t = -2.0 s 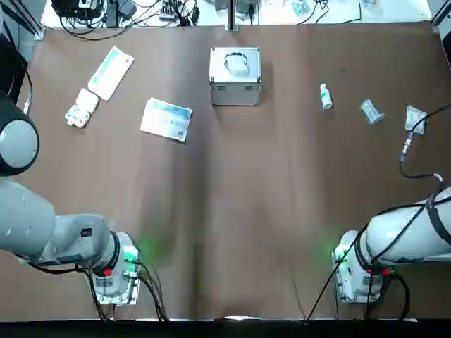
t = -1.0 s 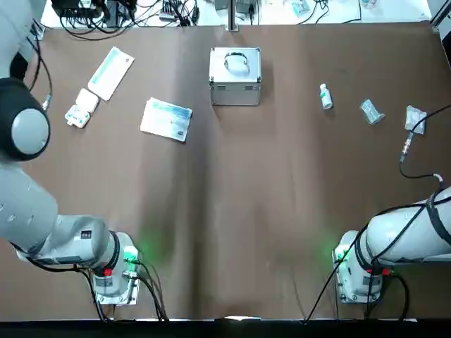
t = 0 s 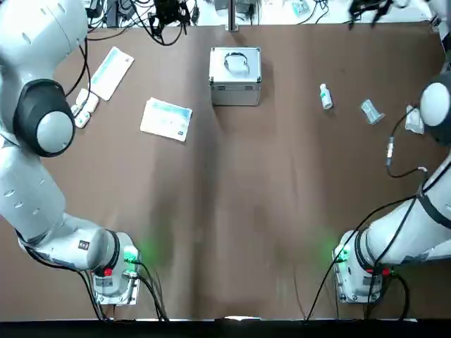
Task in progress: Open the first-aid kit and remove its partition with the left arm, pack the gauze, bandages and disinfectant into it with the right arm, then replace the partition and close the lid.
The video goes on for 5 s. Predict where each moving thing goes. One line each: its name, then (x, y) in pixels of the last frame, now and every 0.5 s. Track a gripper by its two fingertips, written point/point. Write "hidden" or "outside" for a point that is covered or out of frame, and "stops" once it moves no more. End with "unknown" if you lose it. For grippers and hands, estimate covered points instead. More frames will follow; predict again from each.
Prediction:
left gripper: (162, 41)/(186, 34) (182, 53)/(201, 36) (195, 56)/(209, 45) (208, 58)/(216, 54) (219, 60)/(223, 62) (222, 67)/(227, 69) (227, 70)/(231, 71) (228, 72)/(233, 72) (228, 70)/(233, 70) (228, 68)/(233, 68) (229, 65)/(234, 65)
right gripper: (350, 29)/(372, 27) (295, 51)/(315, 55) (280, 54)/(295, 64) (266, 55)/(279, 72) (255, 57)/(264, 79) (257, 60)/(263, 81) stops

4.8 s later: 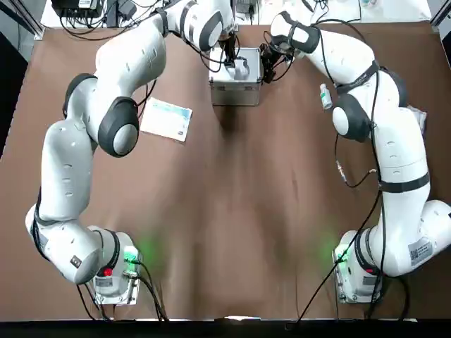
left gripper: (228, 67)/(233, 67) (229, 63)/(234, 63) (229, 61)/(234, 61) (229, 60)/(234, 61) (229, 65)/(233, 65) (229, 69)/(234, 70) (230, 72)/(234, 73) (230, 76)/(234, 77) (229, 80)/(233, 82) (227, 81)/(231, 84) (218, 68)/(230, 54)
right gripper: (259, 63)/(263, 83) (259, 63)/(263, 83) (259, 63)/(263, 83) (259, 63)/(263, 83) (259, 63)/(263, 83) (259, 63)/(263, 83) (259, 63)/(263, 83) (258, 62)/(263, 83) (257, 60)/(264, 83) (256, 58)/(265, 83) (262, 50)/(268, 72)

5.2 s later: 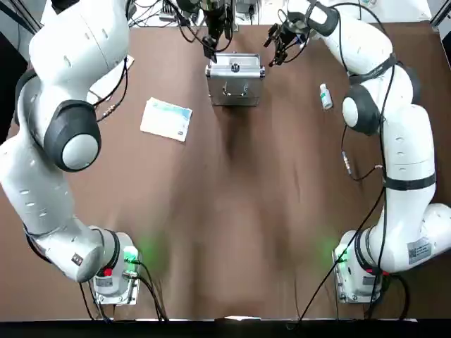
left gripper: (214, 62)/(230, 39) (209, 52)/(230, 35) (214, 48)/(235, 37) (219, 49)/(239, 40) (220, 56)/(239, 49) (222, 65)/(241, 61) (218, 67)/(236, 66) (217, 70)/(236, 71) (221, 73)/(236, 75) (225, 73)/(236, 75) (228, 73)/(236, 75)
right gripper: (265, 46)/(270, 66) (283, 37)/(290, 57) (305, 32)/(319, 49) (321, 37)/(341, 45) (331, 54)/(350, 58) (324, 79)/(341, 78) (322, 94)/(336, 93) (321, 100)/(334, 99) stops

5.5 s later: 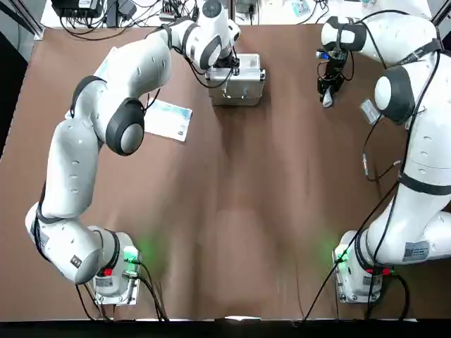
white partition tray: (235, 69) (235, 68) (235, 68) (237, 62) (235, 48) (224, 28) (199, 19) (175, 24) (165, 31) (173, 50) (175, 59)
white disinfectant bottle: (327, 96) (326, 95) (326, 95) (326, 94) (326, 94) (326, 94) (325, 91) (318, 80) (289, 55) (255, 51) (244, 65)
left gripper: (232, 73)/(236, 75) (232, 73)/(236, 75) (231, 72)/(235, 73) (229, 66)/(233, 67) (225, 52)/(230, 53) (214, 33)/(218, 34) (190, 23)/(194, 24) (167, 27)/(171, 28) (156, 34)/(161, 35) (165, 51)/(169, 52) (167, 58)/(172, 58)
right gripper: (321, 101)/(333, 99) (321, 101)/(332, 98) (321, 100)/(332, 98) (321, 100)/(332, 97) (321, 100)/(332, 97) (320, 99)/(332, 97) (319, 96)/(331, 94) (311, 84)/(323, 83) (281, 56)/(294, 58) (248, 51)/(261, 55) (236, 64)/(251, 67)

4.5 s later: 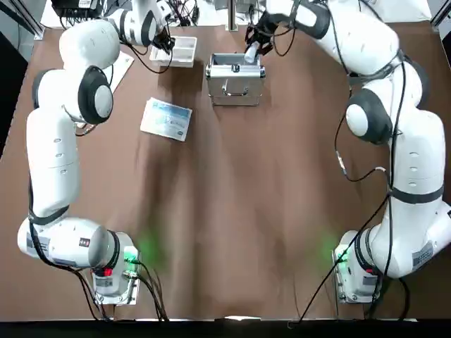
white disinfectant bottle: (253, 51) (243, 66) hidden hidden hidden hidden hidden hidden hidden hidden hidden
wrapped bandage roll: hidden hidden hidden (371, 112) (371, 112) (371, 112) (371, 112) (371, 112) (371, 112) (366, 109) (356, 102)
left gripper: (166, 52)/(170, 54) (167, 59)/(172, 58) (156, 41)/(170, 42) (86, 17)/(107, 16) (66, 15)/(88, 14) (60, 15)/(84, 15) (61, 16)/(85, 16) (62, 17)/(86, 17) (64, 17)/(88, 17) stops
right gripper: (246, 51)/(259, 55) (235, 65)/(251, 68) (246, 56)/(263, 66) (280, 55)/(296, 63) (329, 69)/(346, 71) (353, 84)/(369, 83) (358, 100)/(374, 98) (363, 111)/(376, 108) (364, 111)/(373, 108) (362, 107)/(366, 105) (352, 98)/(356, 97)

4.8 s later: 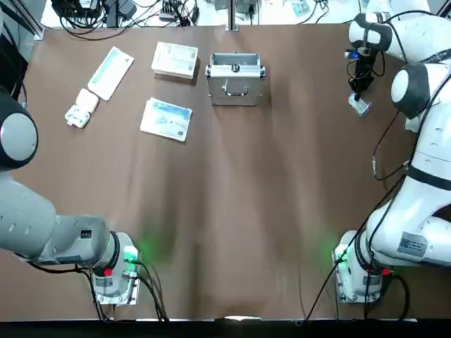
wrapped bandage roll: (359, 104) (351, 99) (310, 81) (268, 63) (239, 59) (235, 68) hidden hidden hidden hidden hidden
right gripper: (355, 101)/(359, 99) (348, 94)/(351, 93) (310, 76)/(313, 76) (269, 58)/(273, 58) (239, 54)/(243, 55) (230, 65)/(239, 68) (232, 53)/(247, 64) (275, 41)/(292, 53) (338, 57)/(356, 62) (388, 79)/(406, 80) (404, 108)/(423, 108)

